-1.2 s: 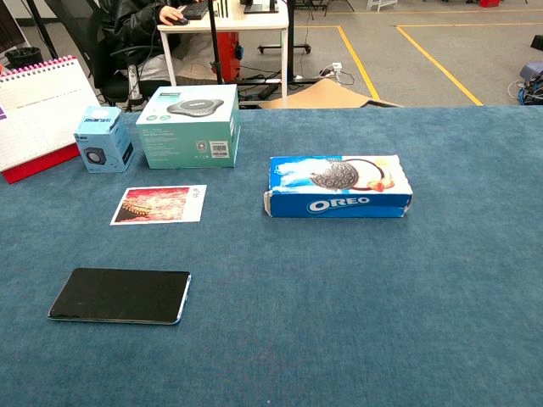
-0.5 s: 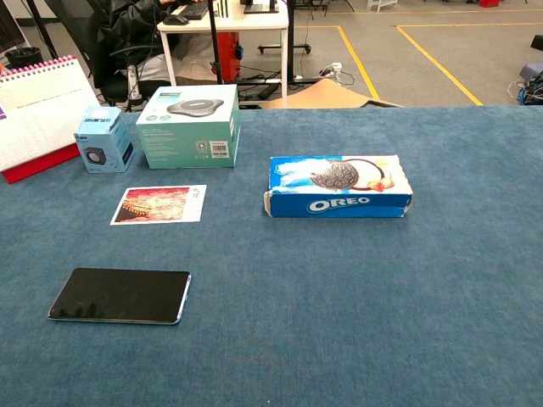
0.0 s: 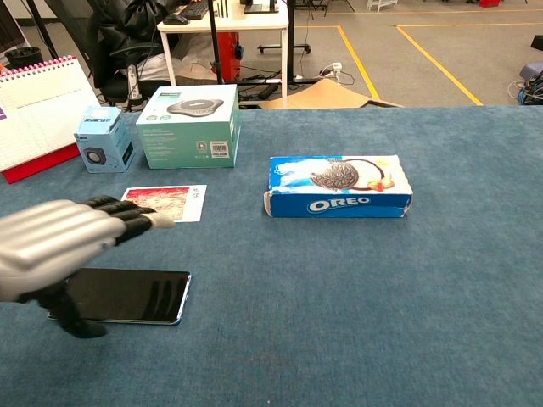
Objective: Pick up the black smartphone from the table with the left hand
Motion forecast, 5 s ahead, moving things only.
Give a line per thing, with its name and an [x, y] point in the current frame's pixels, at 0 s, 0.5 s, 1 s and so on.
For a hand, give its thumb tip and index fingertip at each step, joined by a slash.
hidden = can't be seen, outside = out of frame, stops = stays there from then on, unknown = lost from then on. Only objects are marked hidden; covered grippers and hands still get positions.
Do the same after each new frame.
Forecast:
black and blue smartphone: [121, 296] [121, 296] [121, 296] [119, 295] [127, 276] [160, 239] [170, 223] [148, 238] [140, 262] [138, 286] [139, 288]
left robot hand: [103, 332]/[173, 223] [140, 332]/[201, 237] [150, 332]/[197, 254] [146, 330]/[185, 267] [152, 304]/[185, 240] [177, 243]/[195, 177] [165, 198]/[180, 144] [129, 202]/[152, 162] [113, 216]/[137, 171] [86, 211]/[106, 145] [38, 187]/[57, 88]

